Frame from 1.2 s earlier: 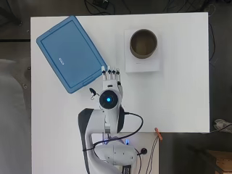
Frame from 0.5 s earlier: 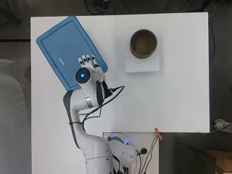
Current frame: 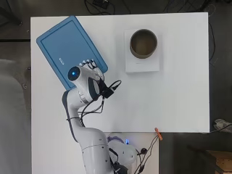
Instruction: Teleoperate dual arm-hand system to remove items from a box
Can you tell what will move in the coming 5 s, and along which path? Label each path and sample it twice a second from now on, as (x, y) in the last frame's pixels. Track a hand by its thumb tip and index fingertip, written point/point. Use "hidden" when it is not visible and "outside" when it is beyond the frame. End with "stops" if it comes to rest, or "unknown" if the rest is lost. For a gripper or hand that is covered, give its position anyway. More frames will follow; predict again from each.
blue plastic lid: (72, 54) (72, 54) (66, 44) (59, 31) (58, 19) (77, 15) stops
five-fingered robot hand: (78, 83)/(80, 64) (76, 83)/(80, 65) (69, 77)/(73, 62) (59, 71)/(66, 58) (53, 61)/(59, 50) (57, 46)/(55, 35) (62, 53)/(62, 40) (63, 54)/(62, 42) (66, 59)/(65, 48) (93, 61)/(95, 53) (135, 50)/(138, 41)

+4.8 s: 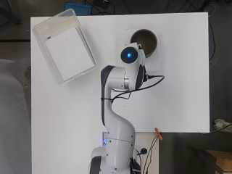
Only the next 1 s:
five-fingered robot hand: (128, 54)/(130, 46) (146, 43)/(150, 35) (138, 42)/(143, 31)

